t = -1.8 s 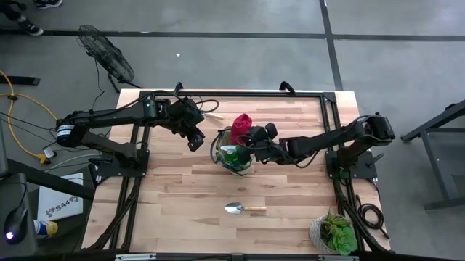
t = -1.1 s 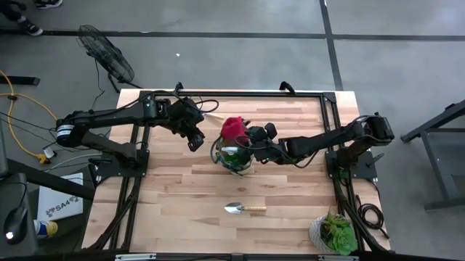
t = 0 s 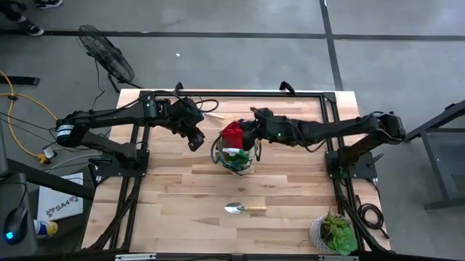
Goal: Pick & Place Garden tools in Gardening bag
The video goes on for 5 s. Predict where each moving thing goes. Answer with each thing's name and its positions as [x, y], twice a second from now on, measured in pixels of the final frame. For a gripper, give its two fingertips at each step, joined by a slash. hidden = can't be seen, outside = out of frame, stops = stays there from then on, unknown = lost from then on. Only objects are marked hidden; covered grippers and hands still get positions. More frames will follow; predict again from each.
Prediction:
robot's right gripper: [238, 125]/[238, 125] [238, 119]/[238, 119] [238, 127]/[238, 127] [241, 140]/[241, 140] [245, 144]/[245, 144] [242, 142]/[242, 142] [241, 133]/[241, 133] [243, 135]/[247, 129] [242, 135]/[245, 130] [243, 132]/[243, 132] [237, 127]/[237, 127]

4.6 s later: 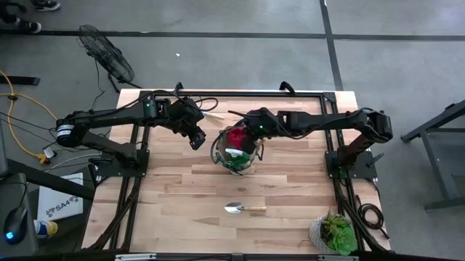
robot's left gripper: [204, 133]/[205, 135] [204, 133]/[205, 135] [204, 133]/[205, 135] [204, 133]/[205, 135] [204, 134]/[205, 135] [204, 133]/[205, 135] [204, 131]/[205, 132] [200, 115]/[205, 124] [212, 108]/[213, 117] [217, 111]/[215, 119] [221, 112]/[219, 120]
robot's right gripper: [242, 131]/[242, 131] [240, 129]/[240, 129] [243, 144]/[243, 144] [240, 142]/[240, 142] [240, 140]/[241, 139] [237, 145]/[242, 136] [239, 151]/[242, 139] [253, 139]/[256, 126] [265, 130]/[271, 118] [267, 129]/[275, 118] [267, 127]/[276, 118]

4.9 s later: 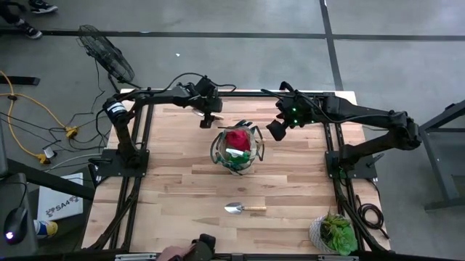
narrow trowel with wooden handle: [207, 115] [207, 115] [207, 115] [207, 115] [207, 116] [206, 115] [200, 113] [198, 123] [201, 128] [203, 130] [204, 132]
robot's left gripper: [221, 110]/[219, 118] [222, 113]/[220, 121] [223, 114]/[222, 121] [222, 116]/[221, 122] [222, 119]/[222, 122] [224, 112]/[224, 114] [218, 106]/[218, 108] [209, 110]/[209, 113] [212, 116]/[213, 118] [212, 110]/[212, 112] [213, 117]/[213, 120]
robot's right gripper: [267, 127]/[276, 117] [267, 126]/[276, 117] [266, 125]/[276, 117] [266, 126]/[276, 118] [266, 126]/[276, 118] [266, 126]/[276, 118] [269, 128]/[278, 119] [269, 129]/[276, 118] [281, 137]/[285, 125] [298, 139]/[300, 129] [303, 147]/[302, 138]

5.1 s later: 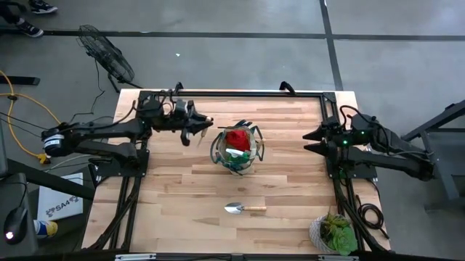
narrow trowel with wooden handle: [204, 132] [204, 136] [200, 137] [194, 138] [198, 142] [207, 147] [219, 146] [220, 146] [222, 149] [221, 151] [219, 153]
robot's left gripper: [214, 120]/[213, 122] [215, 127]/[215, 130] [207, 126]/[206, 129] [198, 127]/[197, 131] [200, 132]/[200, 136] [212, 138]/[212, 141] [227, 137]/[227, 140] [228, 136]/[228, 139] [230, 139]/[231, 142] [231, 142]/[232, 147] [230, 137]/[232, 149]

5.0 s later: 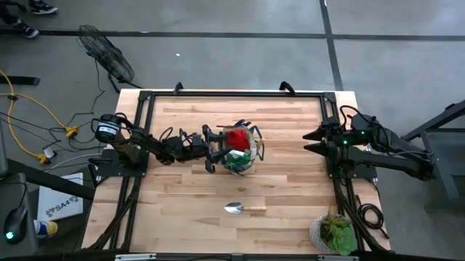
robot's left gripper: [230, 137]/[232, 149] [225, 131]/[226, 141] [206, 133]/[206, 134] [206, 144]/[206, 144] [209, 145]/[209, 145] [215, 148]/[215, 148] [220, 148]/[220, 148] [217, 145]/[217, 145] [212, 150]/[212, 150] [215, 149]/[215, 149] [216, 155]/[216, 155]

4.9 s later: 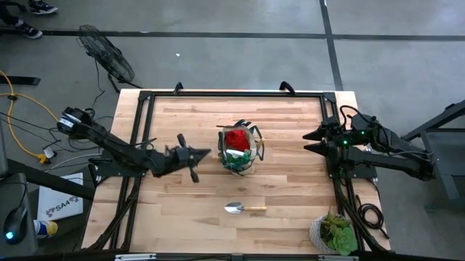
robot's left gripper: [211, 149]/[211, 149] [229, 172]/[229, 172] [248, 185]/[247, 193] [254, 197]/[252, 210] [262, 202]/[258, 222] [264, 200]/[261, 218] [265, 200]/[263, 214] [265, 202]/[263, 215] [262, 204]/[261, 214] [262, 208]/[261, 213] [263, 207]/[262, 210]

